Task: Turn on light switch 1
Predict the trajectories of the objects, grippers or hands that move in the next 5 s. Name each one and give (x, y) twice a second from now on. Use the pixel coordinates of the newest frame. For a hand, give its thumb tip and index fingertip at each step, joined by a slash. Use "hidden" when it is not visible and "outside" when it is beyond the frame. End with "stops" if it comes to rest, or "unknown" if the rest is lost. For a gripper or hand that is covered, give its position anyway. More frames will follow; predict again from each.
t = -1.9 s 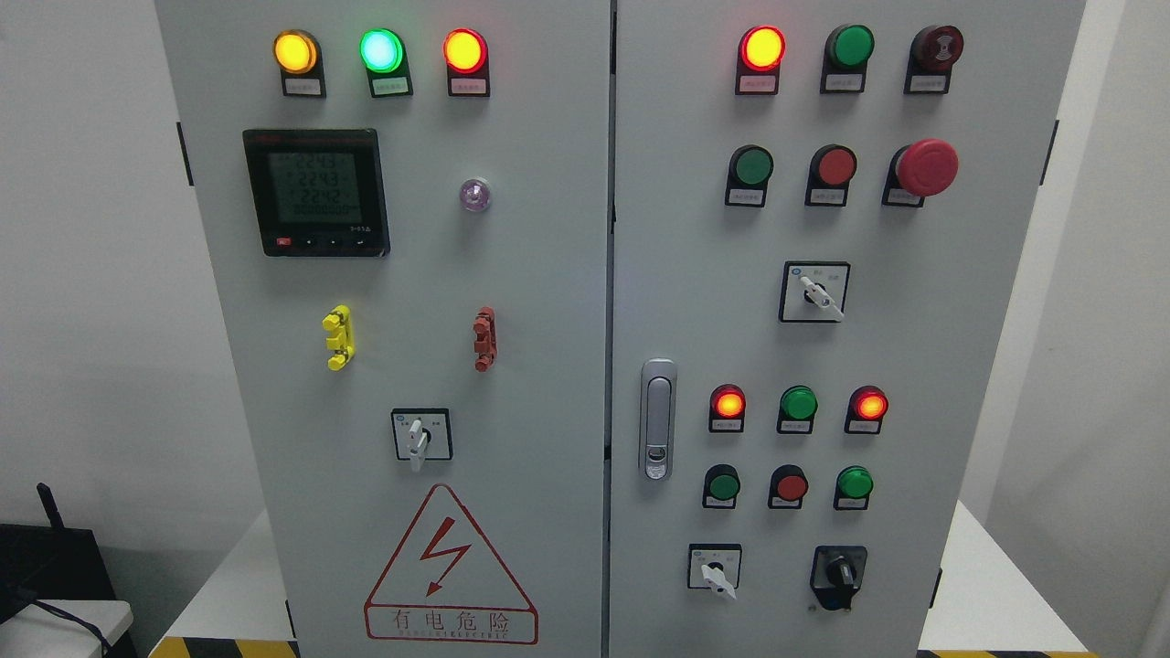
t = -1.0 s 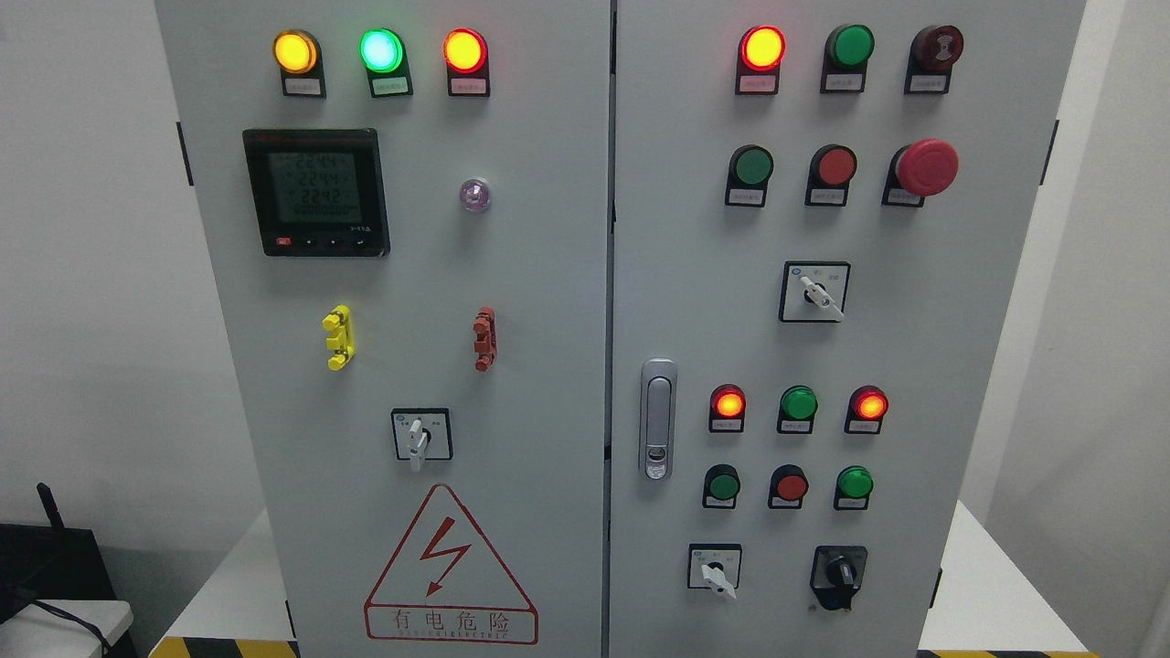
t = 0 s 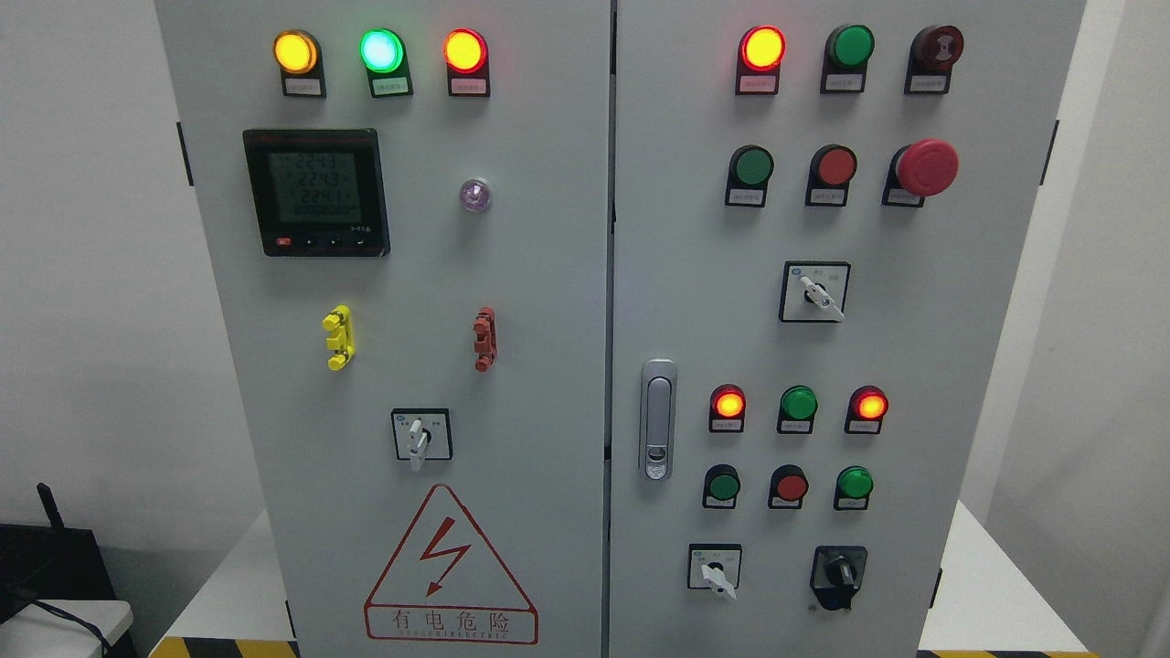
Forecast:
dark gray robot hand: outside outside outside outside outside (95, 590)/(119, 603) (154, 533)/(190, 515) (258, 482)/(272, 483) (333, 455)/(312, 467) (380, 453)/(356, 473) (397, 448)/(373, 471)

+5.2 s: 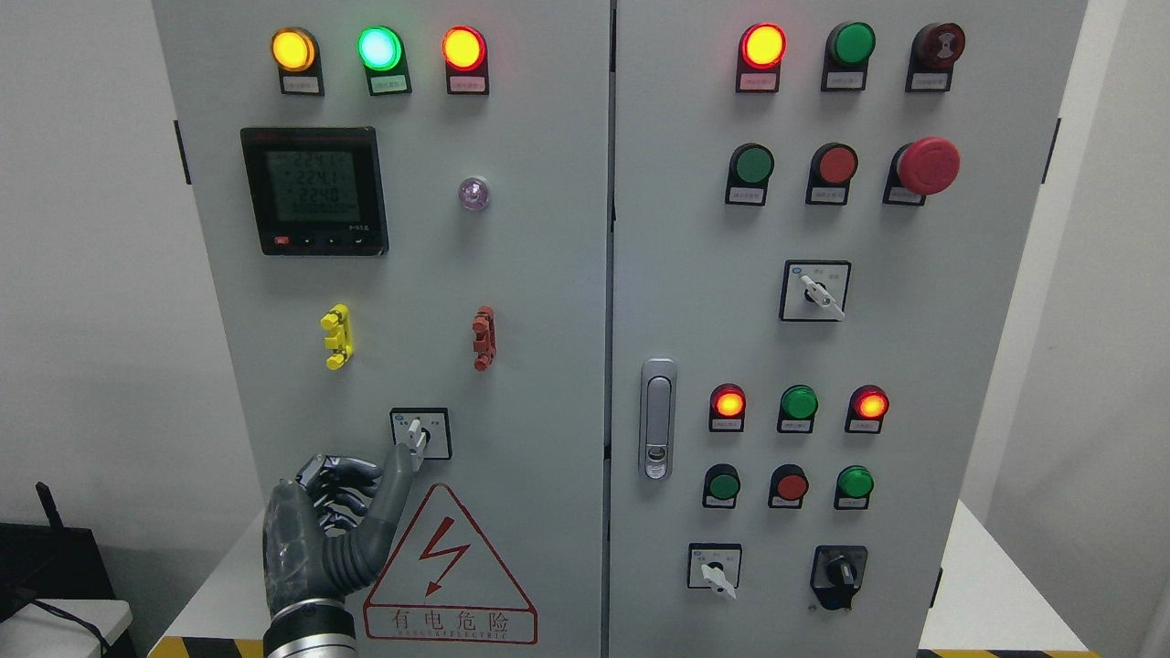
dark gray robot hand: (404, 446)/(380, 470) (409, 444)/(386, 468) (417, 444)/(393, 470) (425, 438)/(399, 463) (433, 433)/(405, 457) (435, 428)/(407, 452) (435, 428)/(408, 453) (435, 429)/(408, 453) (432, 430)/(408, 454) (427, 430)/(407, 455) (421, 429)/(405, 455)

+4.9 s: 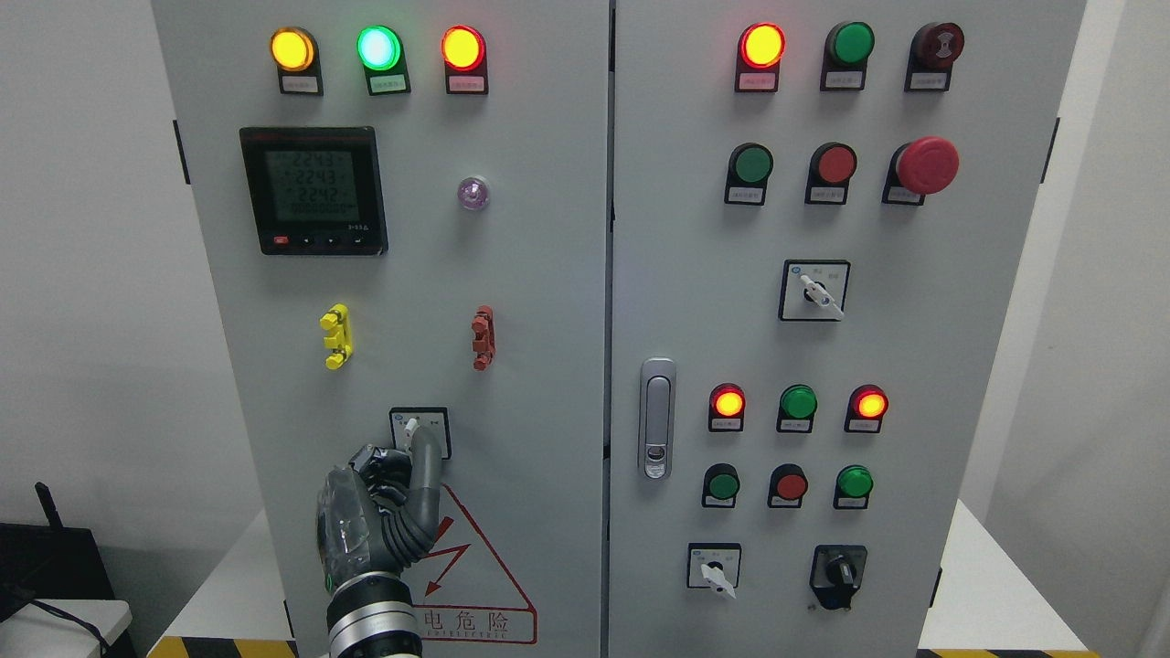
dark gray robot hand: (422, 430)/(406, 455) (417, 426)/(402, 453) (413, 427)/(400, 451) (411, 428)/(397, 448) (429, 423)/(395, 446) (439, 427)/(392, 448) (427, 449)/(384, 471) (399, 493)/(367, 508) outside outside outside

